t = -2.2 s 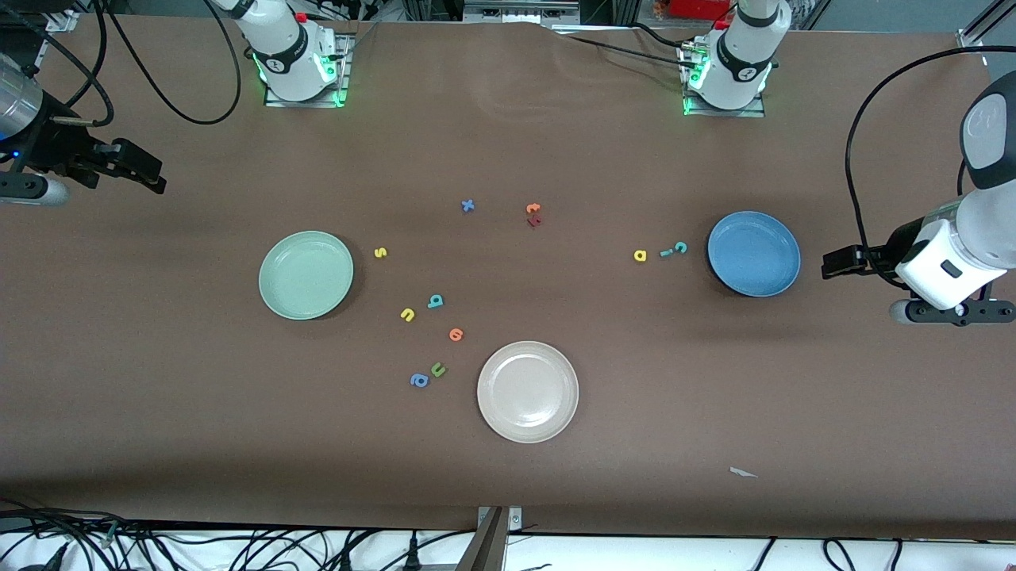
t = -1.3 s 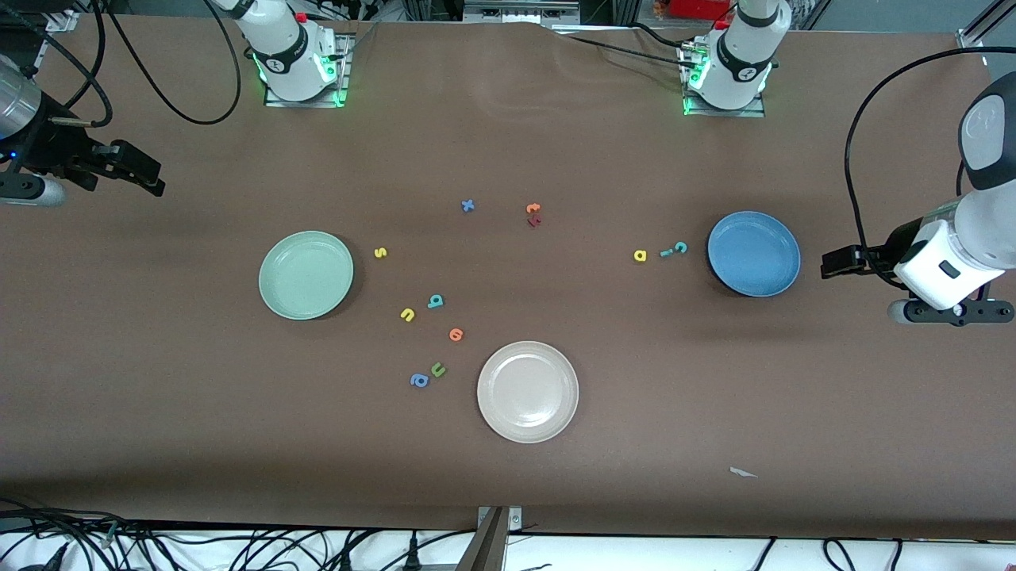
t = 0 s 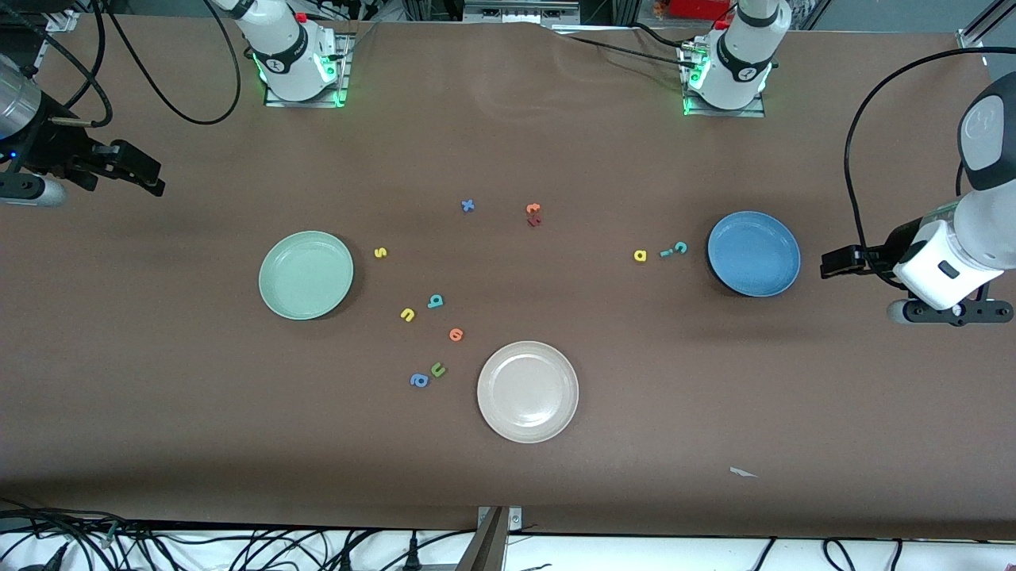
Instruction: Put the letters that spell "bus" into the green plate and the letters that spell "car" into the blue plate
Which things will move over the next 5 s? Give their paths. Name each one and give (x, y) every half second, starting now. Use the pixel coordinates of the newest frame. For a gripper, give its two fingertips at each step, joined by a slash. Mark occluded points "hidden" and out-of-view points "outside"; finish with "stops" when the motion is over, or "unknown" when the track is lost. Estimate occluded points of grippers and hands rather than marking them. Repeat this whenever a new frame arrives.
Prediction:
robot's left gripper: (823, 272)/(879, 272) (822, 272)/(879, 272) (822, 271)/(879, 272) (821, 271)/(878, 272) (820, 271)/(877, 272) (820, 271)/(876, 272) (819, 271)/(876, 272) (819, 271)/(876, 272) (819, 271)/(876, 271) (811, 272)/(867, 270) (728, 284)/(779, 277)

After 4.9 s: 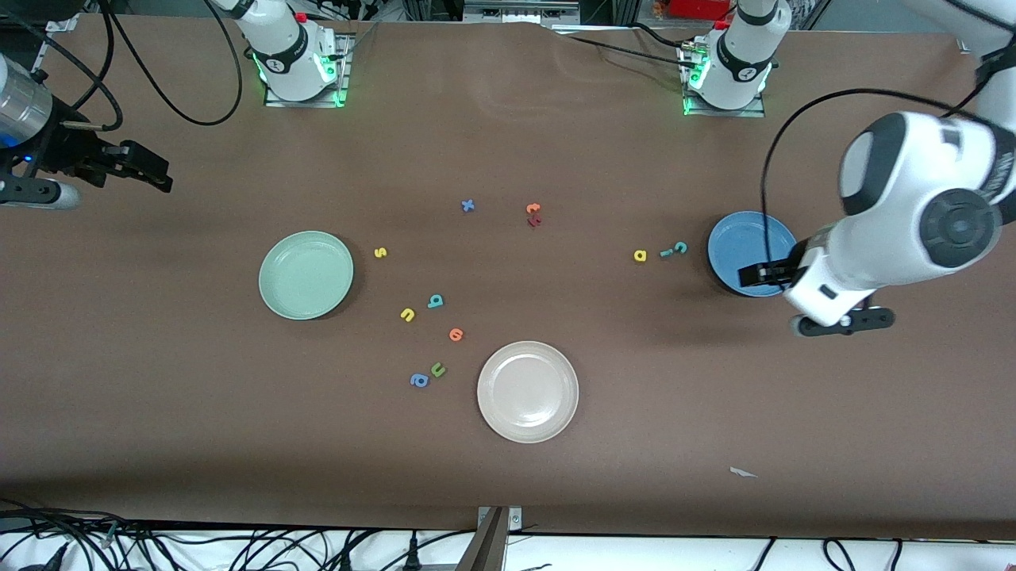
yellow letter s: (379, 252) (379, 252) (379, 252) (379, 252) (379, 252) (379, 252) (379, 252) hidden (316, 262) hidden hidden
robot's left gripper: (742, 280)/(794, 274) (668, 284)/(713, 277) (637, 269)/(677, 264) (629, 262)/(663, 258) (627, 259)/(654, 256) (628, 258)/(651, 256) (624, 255)/(646, 253) stops
robot's right gripper: (110, 181)/(169, 186) (228, 218)/(282, 219) (311, 257)/(355, 262) (351, 256)/(378, 258) (367, 250)/(393, 253) (370, 250)/(393, 253) (375, 251)/(389, 253) (375, 254)/(387, 256) (317, 265)/(329, 267) (298, 258)/(317, 261) (298, 267)/(340, 271)

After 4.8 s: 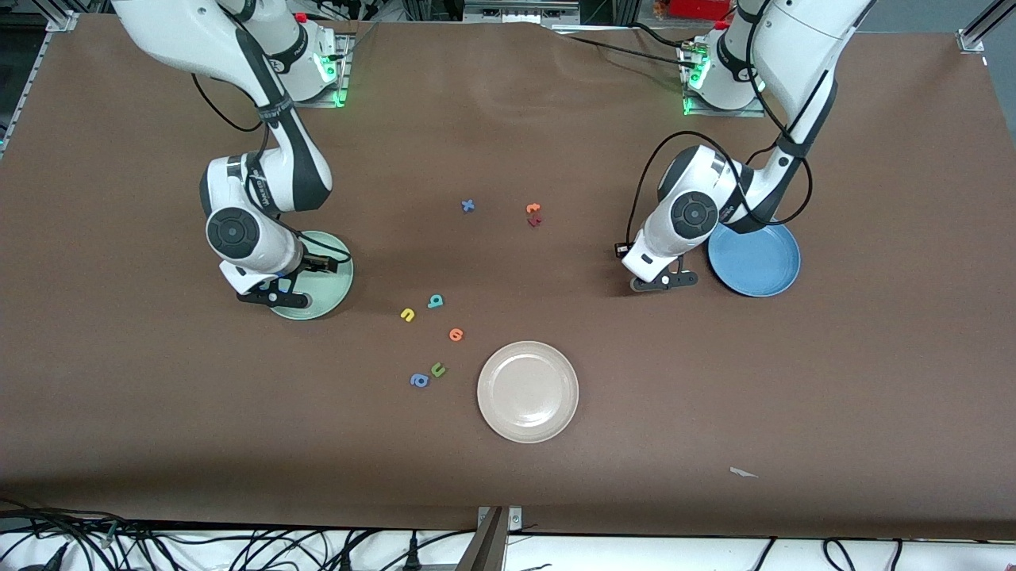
robot's left gripper: (629, 256)/(641, 255) (644, 261)/(656, 260) (704, 246)/(717, 246) (747, 238)/(760, 238) (740, 239)/(757, 240) (723, 249)/(766, 253) (675, 254)/(715, 251) (649, 260)/(683, 255) (649, 259)/(678, 254) stops
robot's right gripper: (289, 261)/(326, 267) (313, 282)/(358, 283) (325, 293)/(364, 309) (356, 282)/(385, 312) (375, 301)/(401, 328) (393, 315)/(415, 337) (404, 305)/(424, 323) (401, 308)/(418, 323) (403, 312)/(414, 321) (385, 315)/(394, 322) (317, 294)/(328, 300)

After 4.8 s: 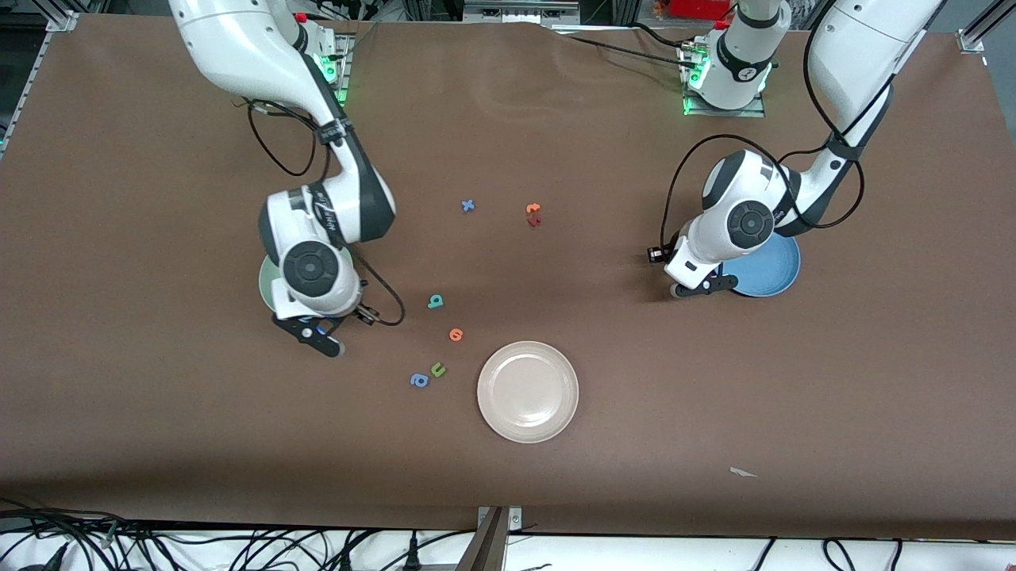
robot's left gripper: (653, 258)/(673, 255) (652, 256)/(672, 253) (652, 255)/(670, 252) (653, 255)/(670, 253) (655, 255)/(668, 253) (656, 255)/(668, 253) (660, 260)/(672, 258) (690, 256)/(702, 254) (732, 253)/(744, 252) (721, 252)/(751, 251) (679, 256)/(709, 254)
robot's right gripper: (347, 304)/(357, 310) (293, 285)/(304, 289) (279, 277)/(309, 290) (336, 283)/(368, 306) (407, 296)/(425, 327) (429, 287)/(445, 315) (428, 287)/(441, 312) (431, 288)/(442, 308) (434, 293)/(440, 304) (421, 297)/(428, 307) (346, 287)/(357, 296)

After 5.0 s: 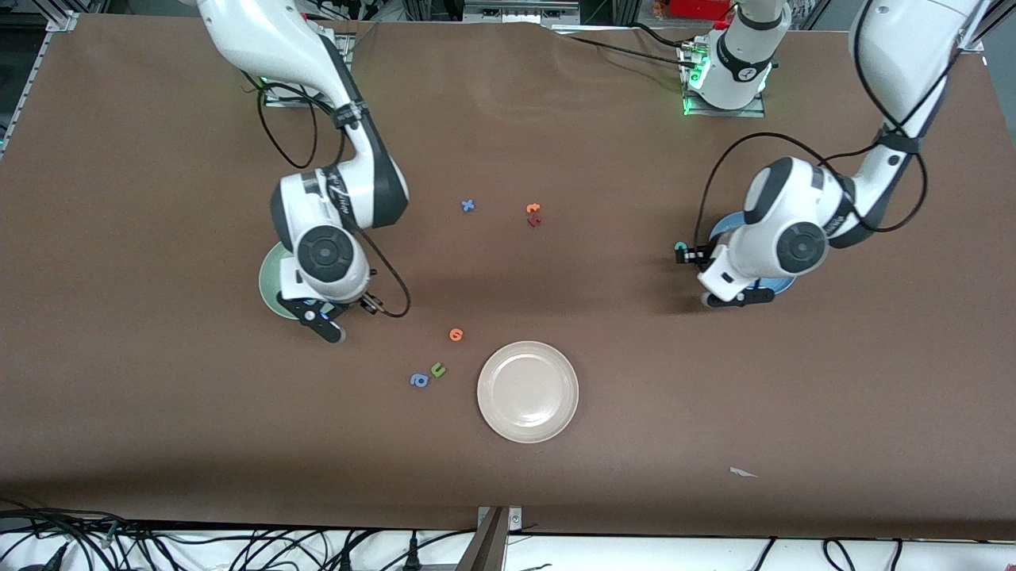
robot's left gripper: (679, 256)/(710, 254) (663, 252)/(690, 248) (664, 248)/(691, 244) (667, 247)/(686, 245) (668, 250)/(686, 248) (669, 250)/(686, 248) (669, 250)/(687, 248) (673, 249)/(684, 248) (673, 249)/(684, 248) (678, 253)/(689, 252) (688, 252)/(700, 251)
robot's right gripper: (347, 288)/(357, 296) (310, 274)/(321, 281) (308, 276)/(319, 282) (296, 272)/(329, 292) (275, 269)/(318, 292) (210, 251)/(266, 263) (174, 219)/(234, 223) (124, 209)/(181, 216) (95, 179)/(154, 186) stops

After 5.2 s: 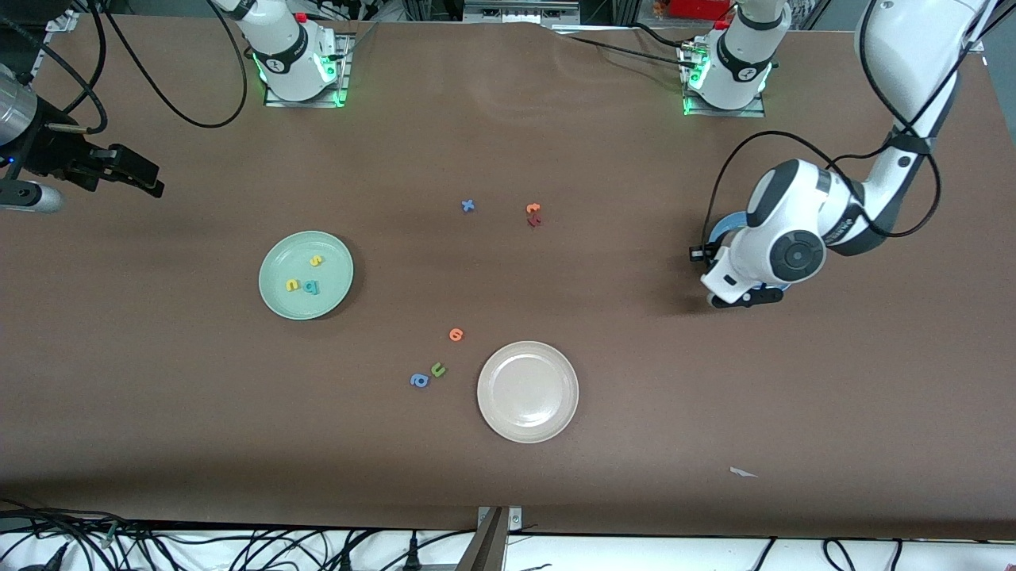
robot's left gripper: (702, 250)/(715, 248) (767, 249)/(779, 249) (768, 248)/(780, 247) (769, 258)/(804, 257) (794, 257)/(844, 254) (825, 254)/(879, 250) (827, 258)/(883, 251) (828, 251)/(885, 244) stops

